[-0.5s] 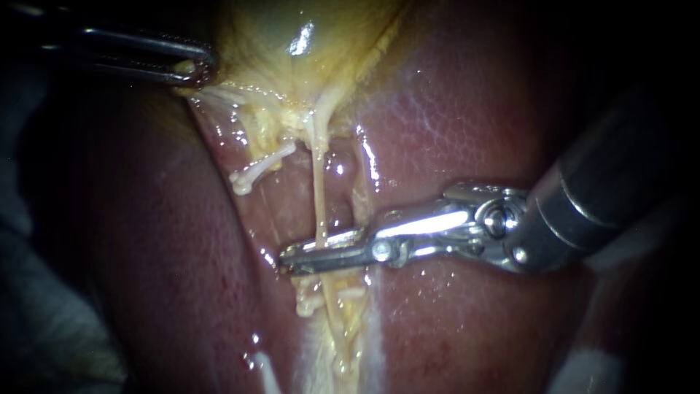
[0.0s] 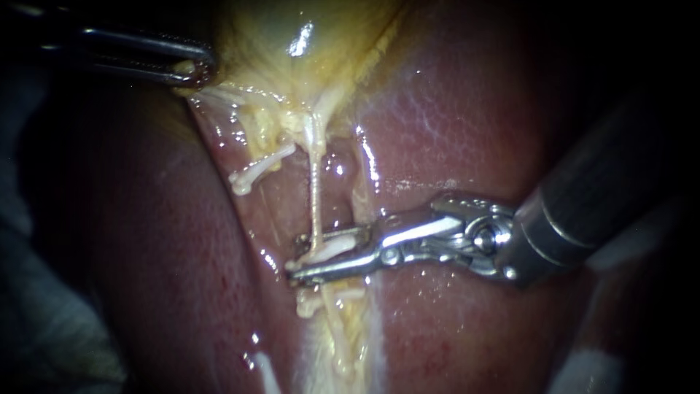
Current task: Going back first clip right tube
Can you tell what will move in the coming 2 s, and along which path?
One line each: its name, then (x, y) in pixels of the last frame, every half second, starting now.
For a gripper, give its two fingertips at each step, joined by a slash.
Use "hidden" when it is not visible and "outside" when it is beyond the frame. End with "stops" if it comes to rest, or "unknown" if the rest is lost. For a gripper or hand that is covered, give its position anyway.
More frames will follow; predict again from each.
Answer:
white surgical clip: (323, 254) (343, 255) (323, 257) (325, 252) (330, 251)
thin pale tissue tube: (317, 217) (334, 214) (323, 217) (321, 216) (327, 216)
right gripper: (299, 241)/(289, 278) (329, 231)/(326, 286) (335, 247)/(331, 304) (355, 222)/(351, 285) (399, 198)/(398, 267)

